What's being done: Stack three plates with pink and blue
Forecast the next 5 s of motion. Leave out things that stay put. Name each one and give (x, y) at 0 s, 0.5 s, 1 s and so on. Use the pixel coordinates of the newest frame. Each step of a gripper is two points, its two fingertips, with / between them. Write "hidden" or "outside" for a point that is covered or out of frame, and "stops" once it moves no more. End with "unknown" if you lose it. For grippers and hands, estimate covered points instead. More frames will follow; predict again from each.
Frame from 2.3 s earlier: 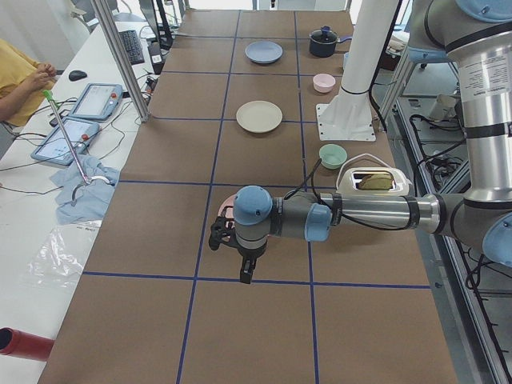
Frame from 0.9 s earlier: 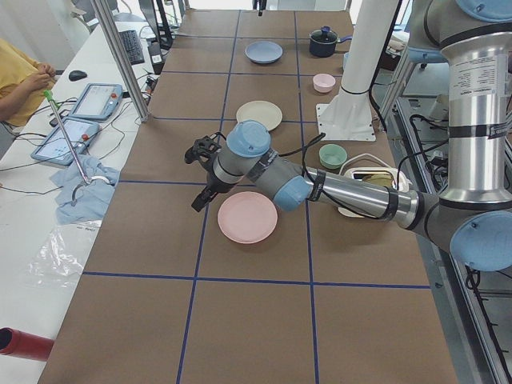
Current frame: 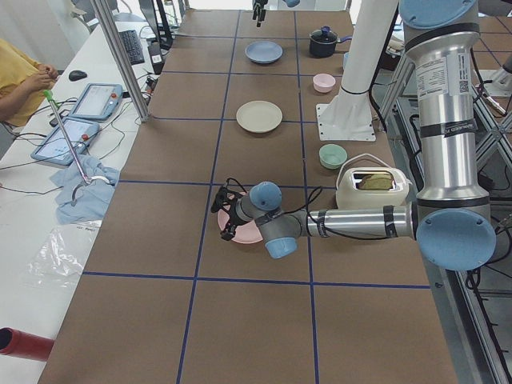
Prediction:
pink plate: (247, 217) (247, 217) (248, 212) (252, 196) (255, 172) (257, 140) (258, 109) (258, 111) (258, 114) stops
robot's left gripper: (223, 233)/(232, 212) (234, 245)/(238, 227) (236, 244)/(239, 233) (240, 227)/(241, 226) (244, 181)/(245, 180) (248, 139)/(248, 138) (257, 123)/(257, 122) (262, 123)/(262, 122) (258, 124)/(258, 123) (257, 127)/(257, 117) (244, 132)/(250, 116)

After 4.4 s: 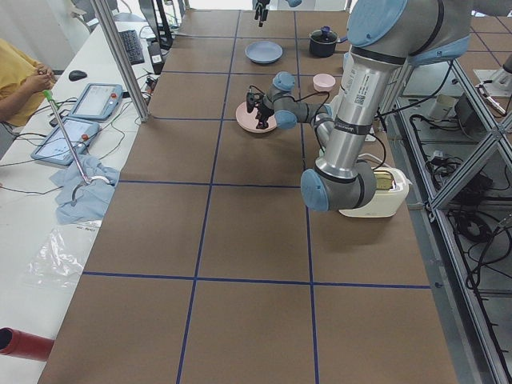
blue plate: (263, 52) (263, 52) (263, 52) (263, 52) (263, 52) (263, 53) (262, 55) (256, 63) (250, 71) (254, 89) (258, 101)
robot's left gripper: (257, 127)/(257, 119) (247, 130)/(251, 113) (229, 155)/(242, 140) (225, 161)/(239, 146) (225, 161)/(239, 146) (225, 161)/(239, 146) (223, 161)/(237, 146) (206, 178)/(223, 162) (206, 231)/(220, 209) (209, 244)/(224, 221) (212, 247)/(226, 224)
robot's right gripper: (260, 27)/(256, 20) (263, 28)/(259, 21) (266, 29)/(264, 23) (266, 37)/(265, 32) (266, 43)/(265, 38) (265, 44)/(265, 42) (261, 44)/(260, 43) (245, 48)/(245, 48) (246, 62)/(246, 62) (253, 79)/(253, 79) (260, 92)/(260, 92)

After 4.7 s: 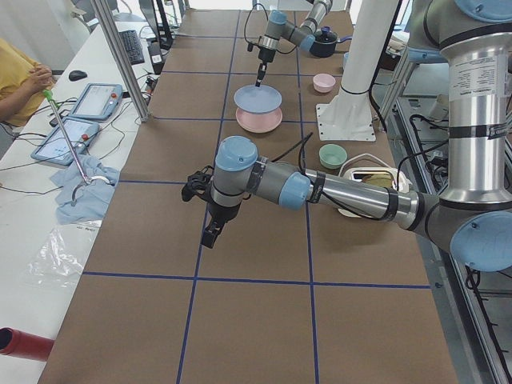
blue plate: (258, 98) (258, 104) (258, 109) (258, 114) stops
robot's left gripper: (210, 245)/(224, 222) (215, 249)/(229, 226) (217, 251)/(231, 227) (217, 250)/(231, 227) (218, 253)/(231, 229) (232, 263)/(242, 237) (244, 271)/(253, 244) (247, 275)/(254, 247) (247, 279)/(254, 252) (248, 283)/(255, 256) (249, 285)/(255, 257)
robot's right gripper: (256, 87)/(256, 87) (260, 94)/(260, 93) (257, 96)/(257, 96) (255, 97)/(255, 95) (254, 87)/(254, 79) (242, 60)/(240, 52) (243, 28)/(239, 21) (257, 8)/(255, 2) (262, 6)/outside (264, 8)/outside (265, 8)/(264, 0)

